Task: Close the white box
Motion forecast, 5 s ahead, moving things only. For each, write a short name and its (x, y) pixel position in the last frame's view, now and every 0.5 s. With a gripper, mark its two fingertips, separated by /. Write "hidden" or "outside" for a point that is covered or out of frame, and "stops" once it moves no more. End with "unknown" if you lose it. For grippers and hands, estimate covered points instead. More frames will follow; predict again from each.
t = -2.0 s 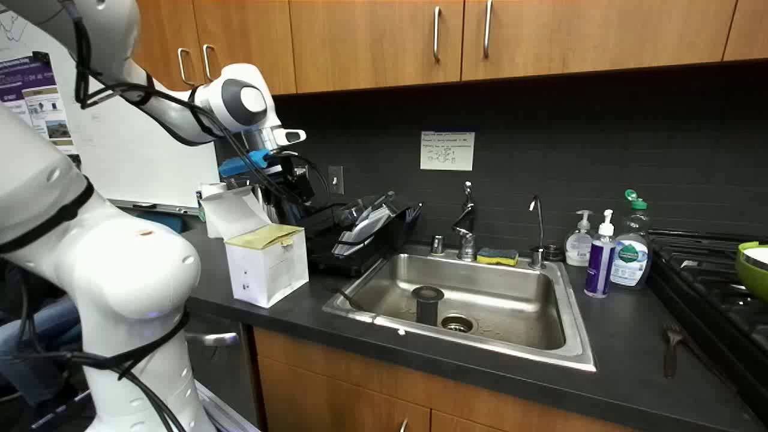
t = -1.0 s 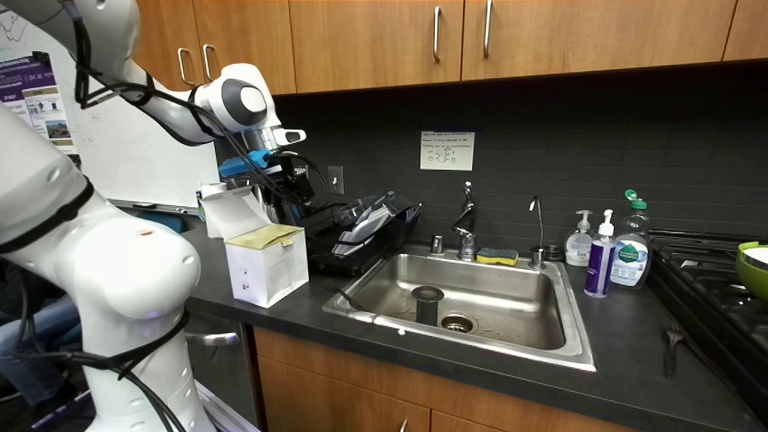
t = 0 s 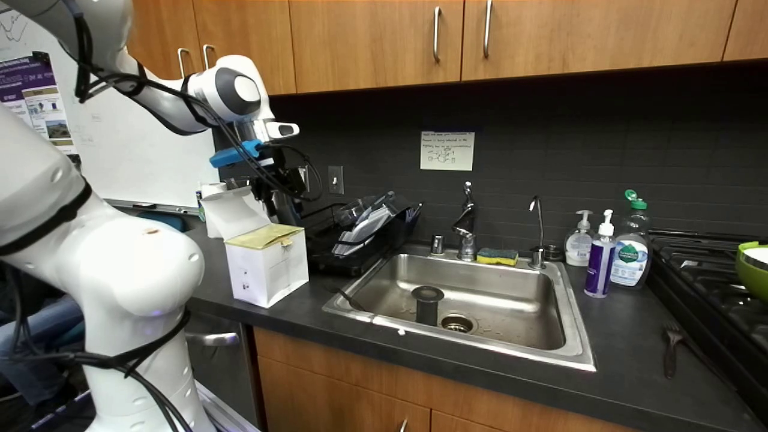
gripper: (299, 212)/(274, 215) (290, 198)/(265, 201) (277, 185)/(251, 187) (265, 173)/(237, 176) (252, 171)/(223, 175) (235, 172)/(205, 177) (222, 176)/(190, 180) (216, 184)/(183, 188) (217, 192)/(184, 196) (222, 199)/(189, 203) (228, 202)/(196, 205)

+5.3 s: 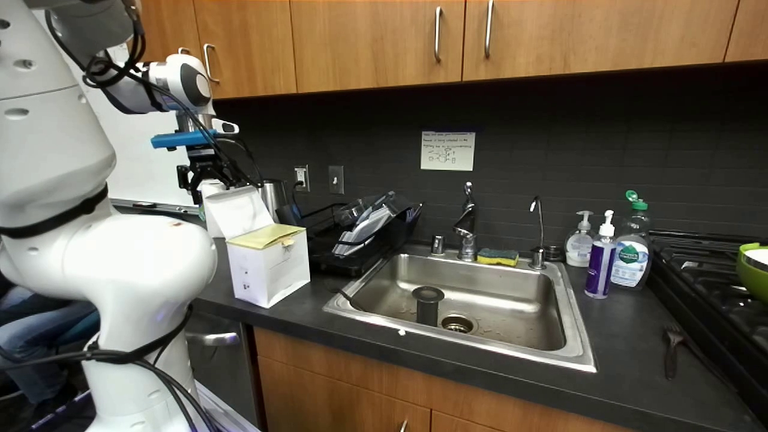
white cardboard box lid: (240, 211) (244, 210) (248, 209) (253, 210) (257, 213) (261, 219) (265, 226) (267, 231) stops
gripper: (231, 201)/(199, 204) (236, 197)/(205, 200) (241, 196)/(210, 200) (247, 200)/(216, 204) (251, 206)/(220, 210) (256, 213)/(225, 217) (261, 221)/(231, 223) (267, 227)/(238, 228) (267, 232)/(238, 232) stops

